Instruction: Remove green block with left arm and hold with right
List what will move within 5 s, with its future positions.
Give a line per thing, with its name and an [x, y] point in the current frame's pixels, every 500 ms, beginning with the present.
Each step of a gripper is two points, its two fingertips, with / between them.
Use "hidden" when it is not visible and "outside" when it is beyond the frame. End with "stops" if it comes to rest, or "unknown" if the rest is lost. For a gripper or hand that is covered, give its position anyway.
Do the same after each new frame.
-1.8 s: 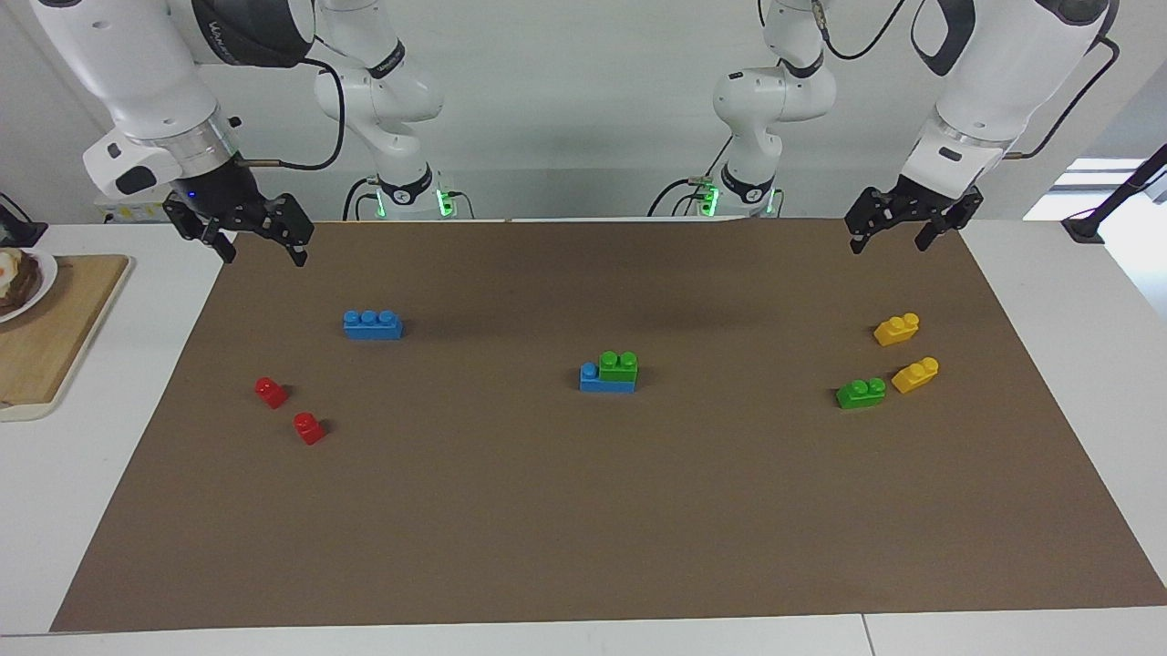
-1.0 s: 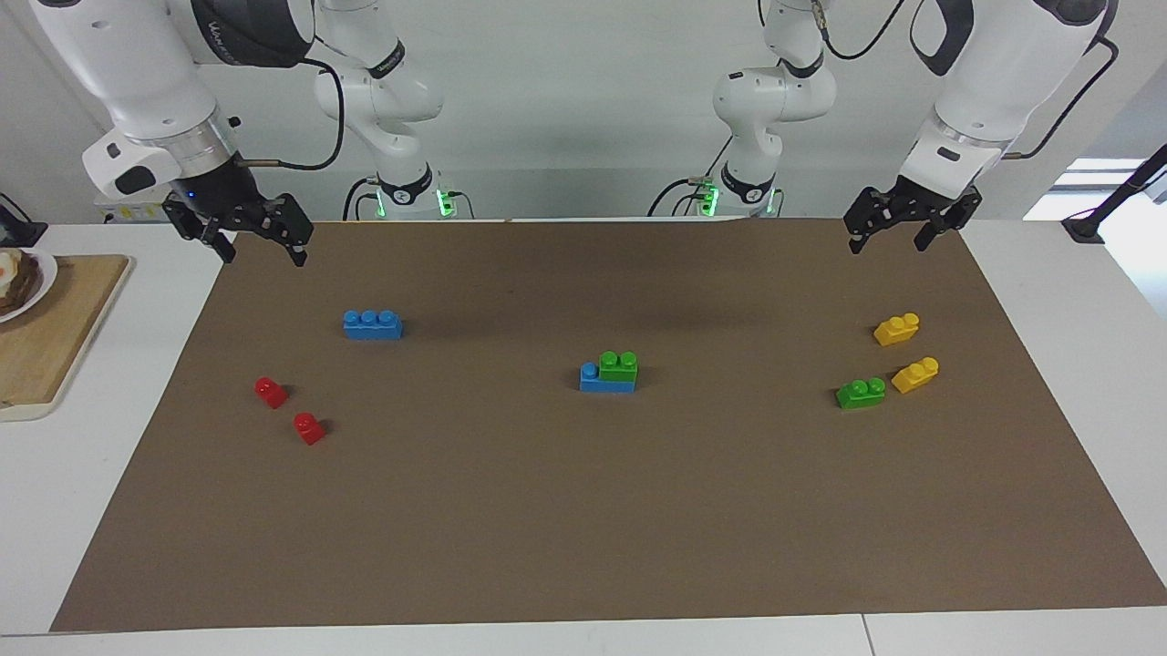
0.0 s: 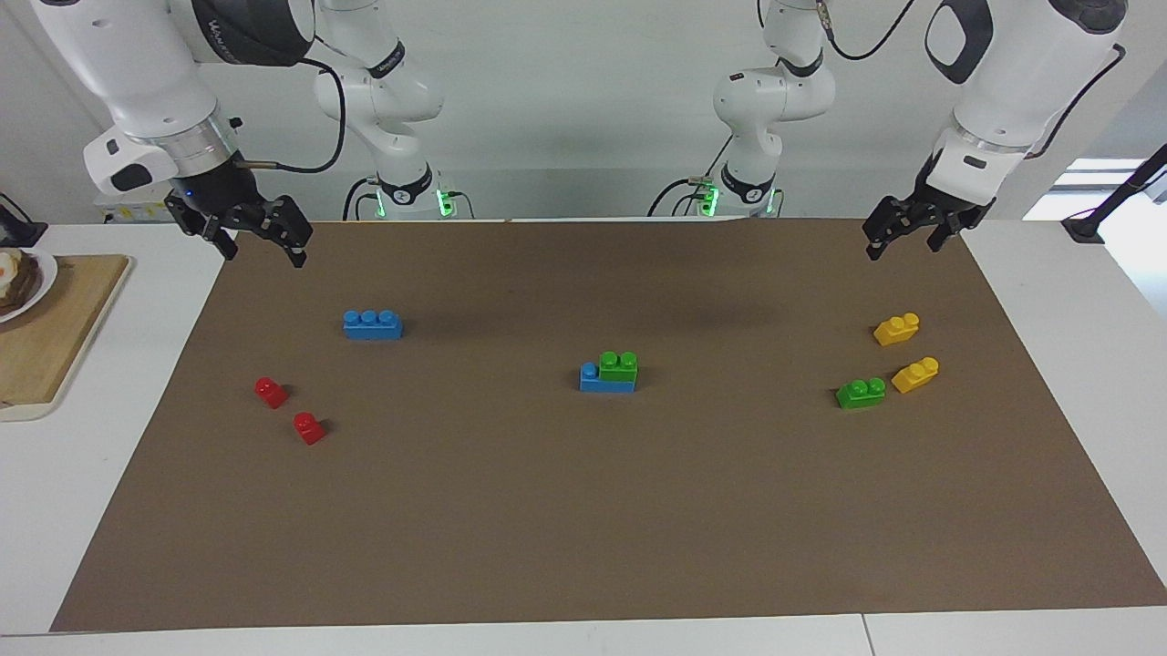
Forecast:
robot's left gripper: [873, 255]/[930, 246] [813, 269]/[857, 248] [762, 272]/[786, 236] [724, 271]/[722, 227] [681, 315]/[668, 269] [647, 340]/[633, 296] [643, 357]/[628, 313] [637, 369]/[622, 326] [635, 375]/[620, 332] [634, 381]/[619, 338] [633, 385]/[617, 342]
robot's right gripper: [235, 255]/[298, 263] [286, 245]/[326, 275] [365, 250]/[382, 292] [429, 286]/[431, 336] [476, 303]/[478, 351] [520, 317]/[524, 363] [552, 326]/[555, 370] [564, 342]/[567, 384] [577, 352]/[579, 394] [588, 359]/[589, 400] [589, 373]/[590, 399]

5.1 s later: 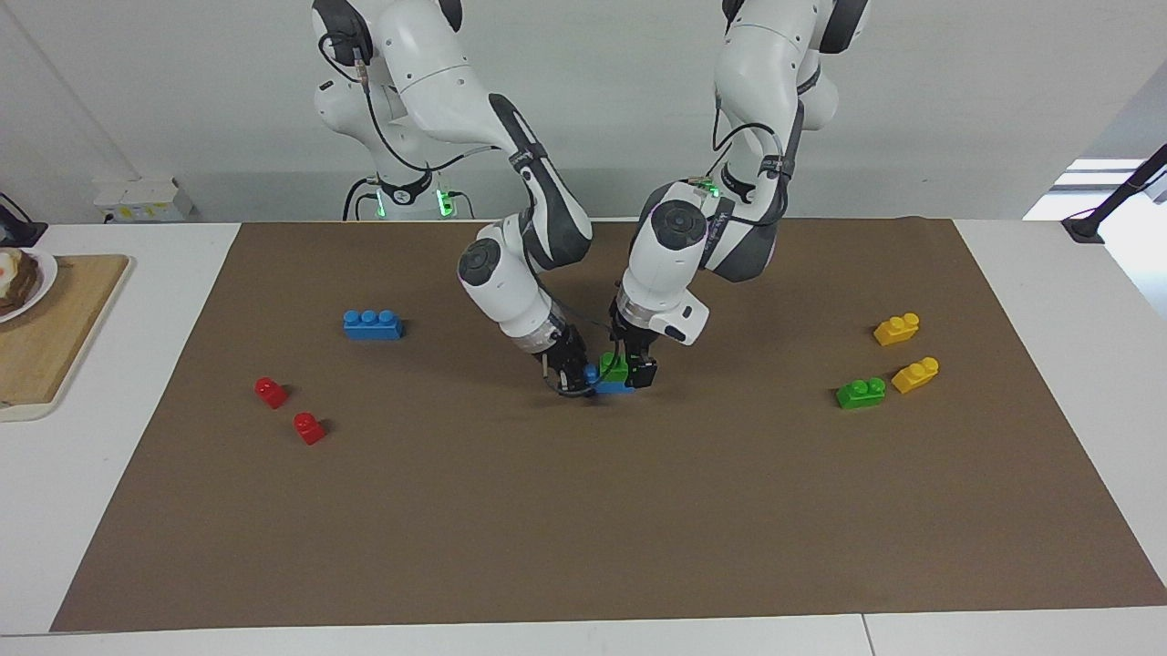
green block: [618, 366] [618, 366] [618, 364] [636, 332] [712, 296] [782, 281] [834, 290] [837, 297] [833, 312] [830, 332] [830, 332]
long blue block: [607, 379] [607, 379] [607, 379] [609, 381] [580, 386] [492, 383] [402, 376] [396, 377] stops
robot's left gripper: [631, 385]/[616, 343] [624, 382]/[613, 350] [623, 378]/[618, 361] [644, 347]/[640, 330] [714, 313]/[717, 296] [808, 291]/[816, 278] [824, 295]/[840, 291] [822, 311]/[837, 308] [820, 334]/[836, 331] [822, 338]/[838, 336] [811, 338]/[854, 331]
robot's right gripper: [590, 376]/[591, 396] [591, 379]/[591, 394] [592, 379]/[592, 393] [592, 381]/[593, 396] [566, 388]/[566, 404] [448, 385]/[447, 402] [389, 379]/[389, 395] [379, 379]/[378, 395] stops

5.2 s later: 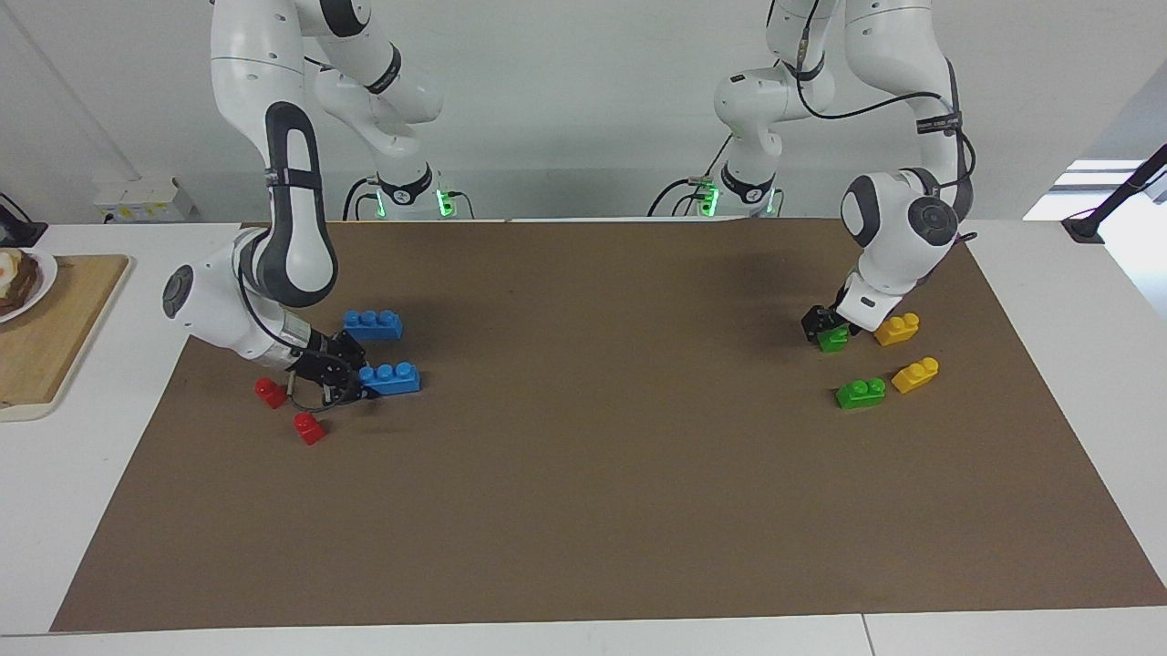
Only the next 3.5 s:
robot's left gripper: [816, 335]/[859, 328] [845, 313]/[893, 305] [864, 283]/[914, 274] [874, 250]/[929, 242] stops
robot's right gripper: [377, 380]/[375, 396] [372, 369]/[369, 402] [357, 343]/[351, 388] [313, 318]/[316, 361] [279, 274]/[318, 296] [273, 255]/[335, 257] [262, 256]/[326, 258] [257, 256]/[321, 258]

